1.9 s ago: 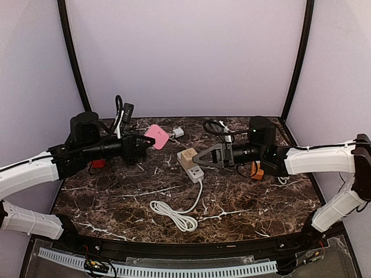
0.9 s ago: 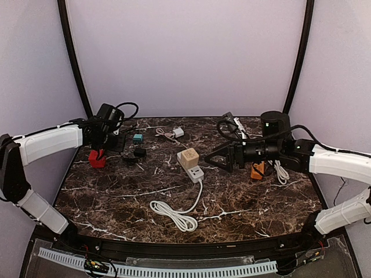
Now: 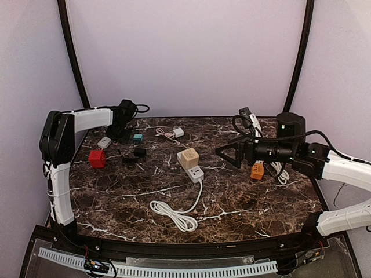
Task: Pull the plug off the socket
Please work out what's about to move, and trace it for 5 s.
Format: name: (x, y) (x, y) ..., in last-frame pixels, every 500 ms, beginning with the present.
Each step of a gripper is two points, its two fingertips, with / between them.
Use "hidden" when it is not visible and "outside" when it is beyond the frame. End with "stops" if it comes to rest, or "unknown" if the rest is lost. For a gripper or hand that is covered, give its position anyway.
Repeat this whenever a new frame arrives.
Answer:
beige cube plug: (190, 158) (190, 158) (190, 158) (190, 158) (190, 158) (190, 158) (190, 158) (190, 158) (188, 162) (186, 166) (186, 168)
white power strip: (191, 167) (191, 167) (191, 167) (191, 167) (191, 167) (191, 167) (191, 167) (191, 167) (189, 171) (188, 176) (188, 177)
robot's left gripper: (116, 138)/(118, 139) (112, 141)/(114, 142) (108, 140)/(110, 141) (112, 138)/(121, 145) (126, 118)/(144, 128) (164, 134)/(177, 145) (184, 145)/(194, 158) (186, 154)/(192, 162) (182, 160)/(189, 168) (182, 163)/(188, 172) (182, 165)/(189, 173)
robot's right gripper: (216, 151)/(228, 143) (215, 152)/(227, 145) (215, 153)/(226, 146) (211, 154)/(222, 147) (217, 149)/(227, 141) (225, 150)/(234, 142) (226, 161)/(237, 155) (227, 161)/(237, 155) (221, 176)/(232, 170) (203, 192)/(216, 184) (188, 190)/(202, 180)

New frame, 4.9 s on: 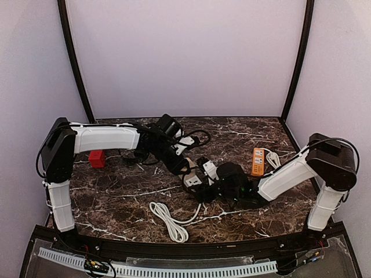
beige cube plug: (186, 168) (185, 168) (184, 169) (182, 169) (181, 168) (180, 167) (182, 165) (162, 145) (132, 157) (117, 167) (113, 169)
white power strip: (188, 177) (187, 178) (186, 179) (185, 179) (184, 178) (183, 177) (185, 177) (189, 171) (191, 169) stops
robot's left gripper: (182, 165)/(189, 173) (182, 165)/(189, 173) (181, 166)/(188, 174) (179, 165)/(186, 174) (178, 164)/(185, 173) (177, 163)/(184, 172) (179, 161)/(186, 169) (160, 139)/(169, 146) (121, 152)/(133, 153) (110, 168)/(120, 165) (107, 169)/(115, 164)
robot's right gripper: (188, 189)/(203, 179) (187, 191)/(200, 182) (190, 190)/(199, 183) (187, 190)/(197, 184) (186, 189)/(195, 183) (186, 188)/(195, 183) (187, 187)/(197, 181) (190, 184)/(200, 179) (192, 182)/(203, 177) (193, 184)/(209, 177) (194, 182)/(210, 175)

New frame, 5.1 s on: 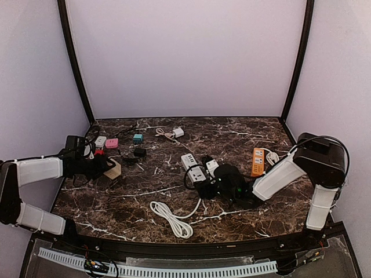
beige cube plug: (112, 169) (109, 173) (106, 177) stops
white power strip: (194, 169) (194, 169) (194, 169) (193, 168) (193, 169) (197, 166) (213, 158) (234, 148) stops
robot's left gripper: (106, 171)/(114, 165) (104, 174)/(112, 166) (97, 176)/(111, 165) (93, 173)/(108, 161) (99, 160)/(114, 151) (101, 159)/(116, 150) (104, 157)/(120, 150) (104, 157)/(120, 150) (108, 148)/(125, 143) (132, 145)/(152, 150) (143, 173)/(163, 183)
robot's right gripper: (194, 183)/(210, 176) (194, 182)/(210, 174) (195, 182)/(211, 174) (196, 182)/(211, 174) (182, 175)/(197, 168) (189, 165)/(199, 162) (215, 151)/(221, 151) (233, 144)/(239, 144) (221, 135)/(240, 134) (208, 139)/(225, 133) (209, 184)/(224, 175)

